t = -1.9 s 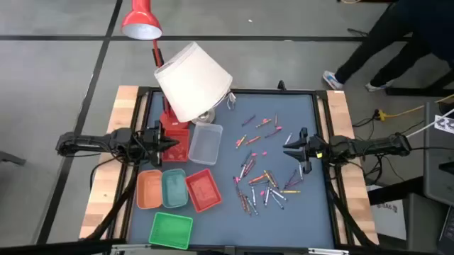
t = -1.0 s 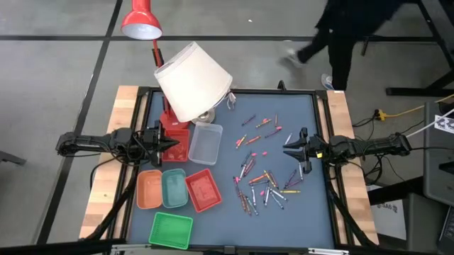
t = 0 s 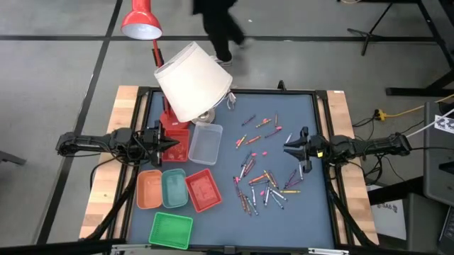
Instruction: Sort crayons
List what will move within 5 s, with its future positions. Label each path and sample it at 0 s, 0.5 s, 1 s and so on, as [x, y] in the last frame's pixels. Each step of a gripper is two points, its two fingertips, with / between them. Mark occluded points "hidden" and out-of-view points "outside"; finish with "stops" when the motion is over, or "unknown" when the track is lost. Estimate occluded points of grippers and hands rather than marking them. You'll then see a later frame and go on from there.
purple crayon: [272, 133] [272, 133] [272, 133] [272, 133] [272, 133] [272, 133] [272, 133] [272, 133] [272, 133] [271, 134] [261, 134]
robot's right gripper: [284, 149]/[284, 144] [289, 137]/[289, 130] [281, 134]/[284, 124] [268, 130]/[271, 121] [268, 132]/[270, 124] [269, 138]/[271, 130] [270, 139]/[271, 134] [269, 140]/[270, 138] [269, 140]/[270, 139] [267, 139]/[268, 138] [262, 137]/[262, 135]

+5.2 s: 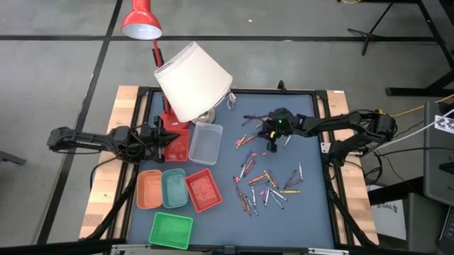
purple crayon: [256, 134] [245, 129] [239, 131] [234, 136] [231, 139] [230, 135] [225, 137] [220, 140] stops
robot's left gripper: [181, 135]/[181, 135] [186, 135]/[186, 135] [198, 135]/[198, 135] [218, 137]/[218, 137] [228, 137]/[228, 142] stops
robot's right gripper: [257, 136]/[257, 134] [248, 129]/[248, 128] [245, 126]/[245, 125] [240, 137]/[239, 135] [237, 140]/[237, 138] [236, 137]/[236, 135] [235, 138]/[235, 137] [227, 141]/[227, 139] stops

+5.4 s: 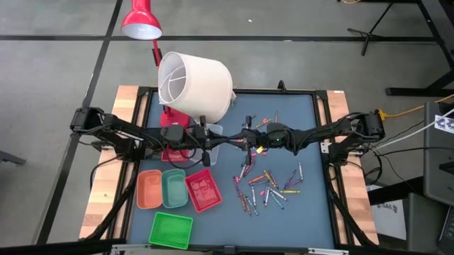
purple crayon: [219, 141] [215, 147] [212, 154] [191, 154] [165, 150] [157, 148] [154, 147] [154, 147] hidden hidden hidden
robot's left gripper: [228, 138]/[228, 139] [226, 140]/[226, 141] [214, 150]/[214, 151] [188, 151]/[188, 151] [165, 147]/[165, 147] [157, 140]/[157, 140] [156, 138]/[156, 138] [156, 138]/[156, 139] [156, 136]/[158, 137] [167, 136]/[169, 137] [181, 139]/[182, 141]
robot's right gripper: [226, 141]/[226, 138] [226, 145]/[227, 137] [227, 146]/[227, 138] [229, 148]/[229, 140] [229, 149]/[230, 141] [229, 149]/[230, 141] [231, 150]/[231, 142] [231, 150]/[231, 143] [234, 152]/[234, 145] [242, 156]/[241, 149] [249, 162]/[248, 156]

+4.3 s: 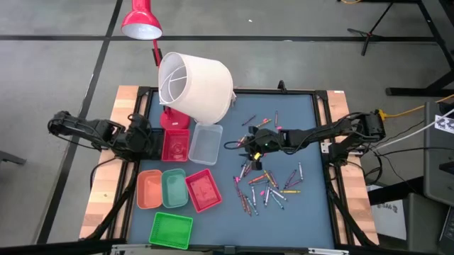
purple crayon: [247, 158] [247, 158] [247, 158] [247, 158] [247, 159] [246, 161] [245, 162] [239, 157] [229, 152] [219, 147] [215, 148]
light blue crayon: [243, 171] [243, 171] [243, 171] [243, 171] [240, 170] [234, 167] [229, 164] stops
magenta crayon: [236, 186] [236, 186] [236, 186] [236, 186] [234, 188] [229, 190] [225, 192] [222, 194] stops
robot's left gripper: [161, 133]/[163, 134] [177, 138]/[178, 139] [189, 141]/[190, 144] [197, 147]/[198, 149] [198, 147]/[199, 150] [199, 147]/[199, 149] [199, 147]/[199, 149] [202, 149]/[203, 151] [210, 154]/[210, 157] [210, 153]/[210, 156] [210, 150]/[210, 153]
robot's right gripper: [240, 155]/[239, 148] [244, 157]/[243, 150] [255, 165]/[253, 159] [255, 168]/[253, 162] [256, 168]/[254, 162] [255, 166]/[255, 164] [255, 165]/[255, 165] [251, 160]/[250, 160] [237, 153]/[237, 152] [225, 147]/[225, 146] [218, 149]/[218, 148]

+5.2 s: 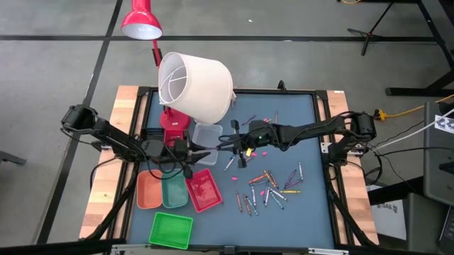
purple crayon: [214, 148] [214, 148] [214, 148] [214, 148] [214, 148] [205, 147] [192, 145] [178, 144] [170, 145] [162, 146] hidden
robot's left gripper: [210, 149]/[210, 153] [210, 147]/[210, 151] [213, 147]/[213, 150] [213, 148]/[213, 148] [213, 147]/[213, 148] [211, 149]/[211, 150] [197, 146]/[197, 147] [178, 142]/[178, 143] [159, 129]/[159, 129] [154, 136]/[154, 136] [155, 142]/[156, 142]
robot's right gripper: [217, 149]/[217, 148] [217, 149]/[217, 148] [217, 149]/[217, 148] [218, 149]/[217, 148] [218, 150]/[217, 146] [228, 158]/[227, 151] [235, 160]/[233, 154] stops

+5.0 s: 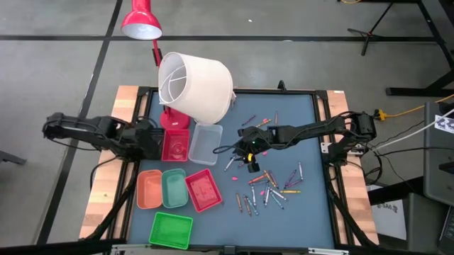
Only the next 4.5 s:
robot's left gripper: [155, 142]/[156, 142] [156, 143]/[156, 144] [156, 143]/[159, 145] [156, 142]/[159, 144] [157, 142]/[159, 144] [157, 142]/[159, 144] [157, 142]/[159, 144] [162, 143]/[165, 145] [174, 141]/[176, 143] [190, 142]/[192, 145]
robot's right gripper: [235, 160]/[233, 154] [235, 160]/[233, 154] [239, 161]/[238, 155] [245, 156]/[243, 150] [238, 156]/[236, 150] [237, 154]/[235, 149] [238, 157]/[236, 151] [240, 157]/[238, 151] stops

